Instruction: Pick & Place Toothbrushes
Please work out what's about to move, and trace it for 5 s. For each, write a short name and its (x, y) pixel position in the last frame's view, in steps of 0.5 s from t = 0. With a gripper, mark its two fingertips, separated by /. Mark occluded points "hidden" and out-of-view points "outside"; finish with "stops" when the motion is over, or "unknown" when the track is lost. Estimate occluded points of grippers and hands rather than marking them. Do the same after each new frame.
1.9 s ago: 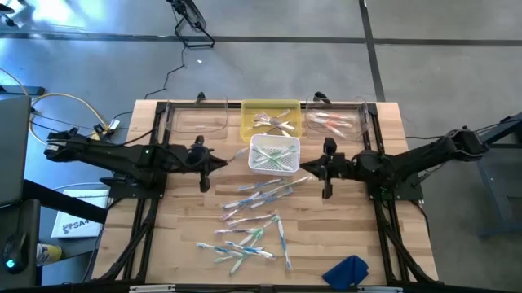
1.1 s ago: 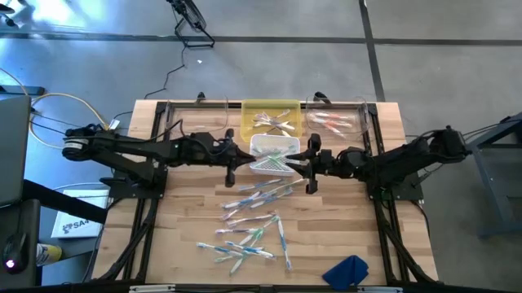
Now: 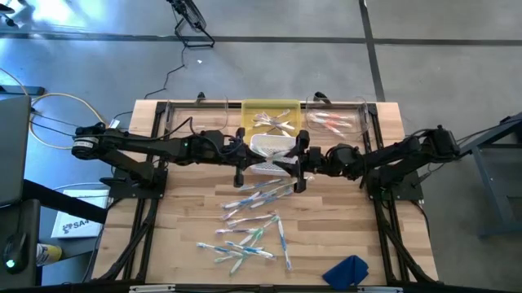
orange and white toothbrush: (270, 157) (270, 157) (269, 156) (269, 156) (287, 145) (317, 127) (328, 120) stops
robot's left gripper: (266, 160)/(266, 160) (266, 160)/(266, 160) (266, 159)/(266, 160) (265, 148)/(265, 159) (253, 143)/(253, 154) (241, 141)/(241, 153) stops
robot's right gripper: (274, 161)/(274, 154) (274, 158)/(274, 157) (274, 158)/(274, 157) (273, 156)/(273, 155) (285, 138)/(285, 137) (307, 113)/(307, 112) (330, 101)/(331, 101) (335, 109)/(336, 108) (331, 117)/(333, 115) (325, 118)/(329, 112) (314, 118)/(317, 114)

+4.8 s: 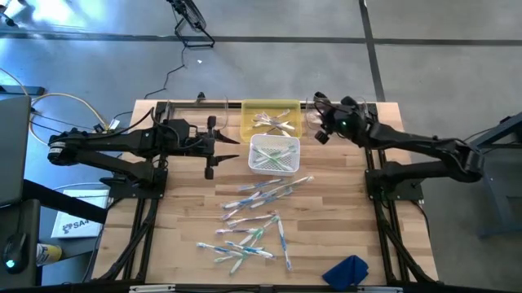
robot's left gripper: (240, 143)/(239, 154) (239, 143)/(239, 154) (239, 143)/(239, 154) (239, 143)/(239, 154) (239, 143)/(239, 154) (239, 143)/(239, 154) (239, 143)/(239, 154) (232, 161)/(231, 171) (236, 178)/(234, 188) (240, 184)/(238, 193) (241, 187)/(240, 196)
robot's right gripper: (319, 116)/(323, 111) (302, 130)/(304, 126) (294, 147)/(295, 145) (293, 158)/(293, 157) (293, 168)/(293, 167) stops

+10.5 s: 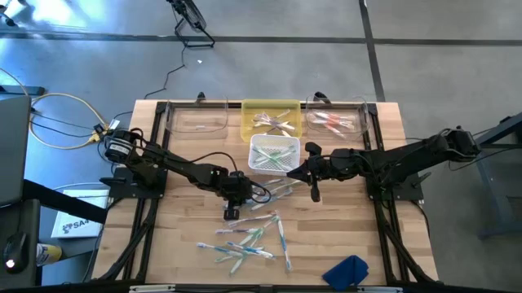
blue and white toothbrush: (245, 202) (245, 202) (245, 201) (250, 197) (242, 181) (224, 147) (205, 117) (200, 113) (202, 114) (204, 115) (205, 120)
robot's left gripper: (245, 203)/(245, 203) (245, 203)/(245, 203) (245, 202)/(245, 202) (248, 194)/(248, 194) (236, 173)/(236, 173) (222, 144)/(222, 144) (202, 117)/(202, 117) (197, 112)/(197, 112) (198, 115)/(198, 115) stops

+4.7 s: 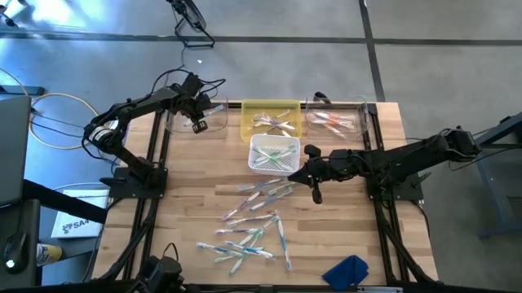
robot's left gripper: (202, 116)/(202, 116) (199, 112)/(201, 116) (200, 112)/(201, 116) (209, 108)/(211, 112) (224, 116)/(224, 121) (228, 145)/(227, 150) (229, 166)/(227, 171) (229, 171)/(228, 176) (232, 171)/(230, 177) stops

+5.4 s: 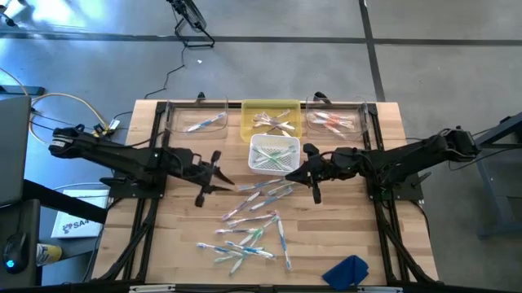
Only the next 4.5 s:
purple and white toothbrush: (242, 206) (242, 206) (242, 206) (242, 206) (242, 206) (242, 206) (242, 208) (242, 208) (237, 196) (239, 193)
robot's left gripper: (235, 186)/(233, 191) (237, 194)/(236, 199) (240, 199)/(240, 199) (238, 203)/(238, 204) (239, 196)/(239, 205) (238, 202)/(239, 211) (239, 203)/(240, 211) (237, 205)/(237, 206) (231, 195)/(231, 196) (233, 188)/(233, 189)
robot's right gripper: (286, 177)/(286, 177) (287, 178)/(286, 177) (287, 178)/(287, 177) (288, 179)/(287, 178) (289, 182)/(289, 181) (291, 183)/(291, 183) (291, 183)/(291, 182) (291, 183)/(291, 182) (292, 188)/(292, 187) (292, 188)/(292, 187)

